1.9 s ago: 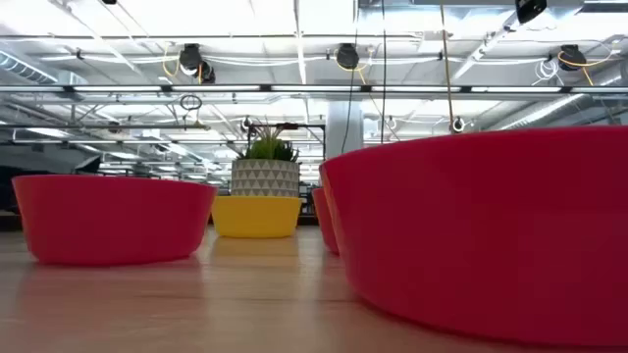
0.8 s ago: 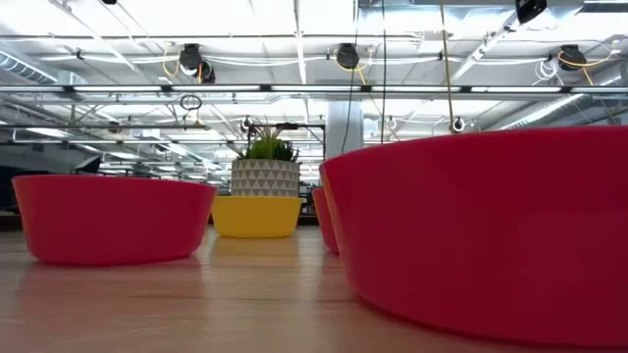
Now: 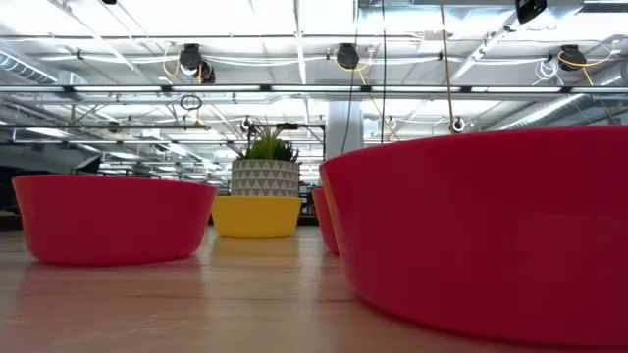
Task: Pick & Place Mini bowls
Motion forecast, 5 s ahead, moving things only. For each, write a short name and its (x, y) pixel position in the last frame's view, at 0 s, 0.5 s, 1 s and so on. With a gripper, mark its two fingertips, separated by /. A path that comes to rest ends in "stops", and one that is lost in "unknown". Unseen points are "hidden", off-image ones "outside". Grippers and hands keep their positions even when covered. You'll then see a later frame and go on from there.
robot's left gripper: outside outside outside outside outside outside outside (199, 29)/(197, 23) (221, 77)/(221, 73) (227, 83)/(228, 79) (227, 83)/(227, 79)
robot's right gripper: outside outside outside outside outside outside outside outside (449, 35)/(449, 36) (495, 104)/(492, 120) (582, 108)/(590, 133)

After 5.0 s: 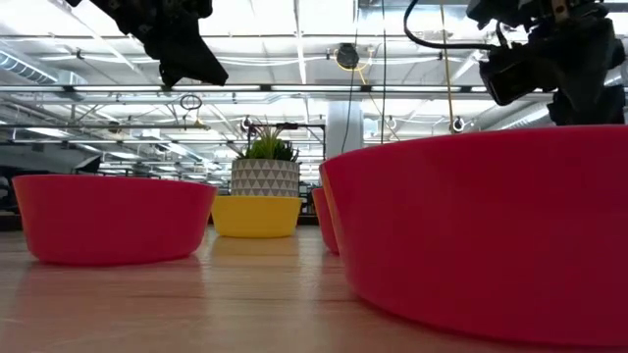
robot's left gripper: (227, 83)/(227, 79) (227, 83)/(227, 79) (227, 84)/(227, 79) (227, 84)/(227, 79) (226, 84)/(226, 80) (226, 84)/(226, 80) (226, 84)/(226, 80) (227, 84)/(227, 80) (228, 83)/(228, 79) (231, 79)/(231, 75) (241, 64)/(241, 60)
robot's right gripper: (582, 108)/(590, 133) (570, 163)/(576, 175) (581, 190)/(588, 200) (598, 189)/(601, 199) (583, 201)/(585, 203) (564, 198)/(563, 198) (535, 188)/(533, 193) (548, 222)/(546, 223) (525, 176)/(525, 176) (424, 63)/(424, 64) (418, 80)/(418, 80)

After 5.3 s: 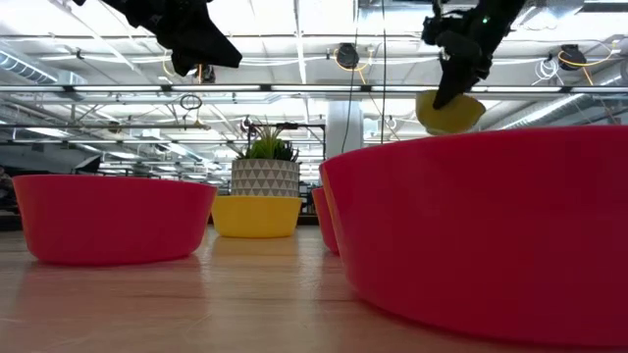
olive-yellow footed bowl: (448, 113) (476, 125) (483, 127) hidden hidden hidden hidden hidden hidden hidden hidden
robot's right gripper: (437, 108)/(437, 108) (463, 125)/(463, 125) (474, 140)/(474, 140) (471, 145)/(471, 145) (469, 146)/(471, 144) (464, 105)/(469, 103) (453, 46)/(451, 60) outside outside (424, 83)/(421, 92) (470, 152)/(456, 155)

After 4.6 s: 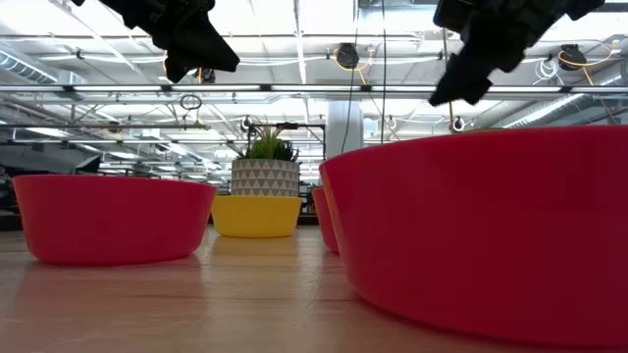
yellow plastic bowl: hidden hidden hidden hidden hidden (415, 91) (447, 125) (450, 132) stops
robot's left gripper: (238, 68)/(239, 63) (238, 69)/(239, 63) (238, 69)/(239, 63) (238, 69)/(239, 63) (238, 68)/(239, 62) (239, 67)/(240, 62) (239, 67)/(240, 62) (239, 67)/(239, 62) (239, 67)/(239, 62) (242, 62)/(243, 56) (248, 46)/(247, 30)
robot's right gripper: (438, 89)/(433, 100) (472, 162)/(457, 164) (465, 202)/(450, 199) (449, 210)/(442, 206) (426, 148)/(426, 148) (415, 81)/(415, 81) (441, 119)/(441, 119) (442, 129)/(442, 129) (445, 132)/(445, 131) (435, 105)/(438, 104) (420, 64)/(423, 69)

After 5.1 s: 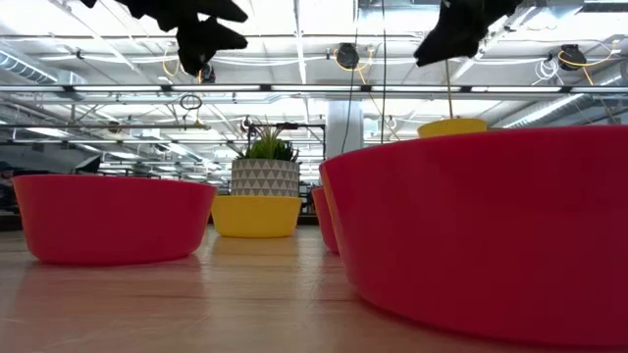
red plastic bowl: (114, 219) (114, 219) (114, 219) (119, 219) (199, 91) (264, 34) (307, 47) (279, 6) (262, 0) (257, 0) (281, 0)
robot's left gripper: (248, 44)/(244, 20) (179, 72)/(145, 17) (75, 169)/(2, 130) (95, 218)/(44, 212) (120, 83)/(116, 81) outside (297, 18)/(297, 17) outside outside outside outside
robot's right gripper: (416, 56)/(419, 62) (412, 33)/(412, 44) (412, 29)/(412, 41) (413, 29)/(412, 41) (413, 29)/(412, 41) (413, 29)/(412, 41) outside/(401, 4) outside outside outside outside

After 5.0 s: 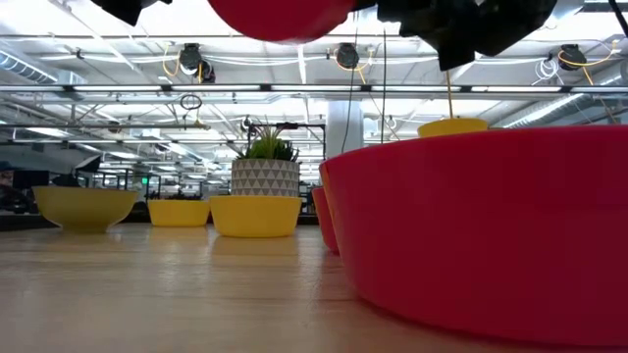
red plastic bowl: (281, 0) (285, 0) (338, 66) (371, 91) (388, 113) (386, 128) (385, 138) stops
robot's left gripper: outside outside (308, 1)/outside (298, 18)/outside (297, 26)/(308, 3) (294, 43)/(304, 23) (293, 44)/(304, 24) (292, 49)/(303, 27) (284, 75)/(292, 55) (147, 114)/(141, 46) outside
robot's right gripper: outside outside (344, 53)/(344, 53) (368, 95)/(368, 95) (374, 114)/(374, 114) (371, 130)/(371, 130) (372, 142)/(372, 142) (372, 138)/(375, 137) (366, 74)/(370, 77) (351, 24)/(348, 35) (350, 16)/(346, 27)

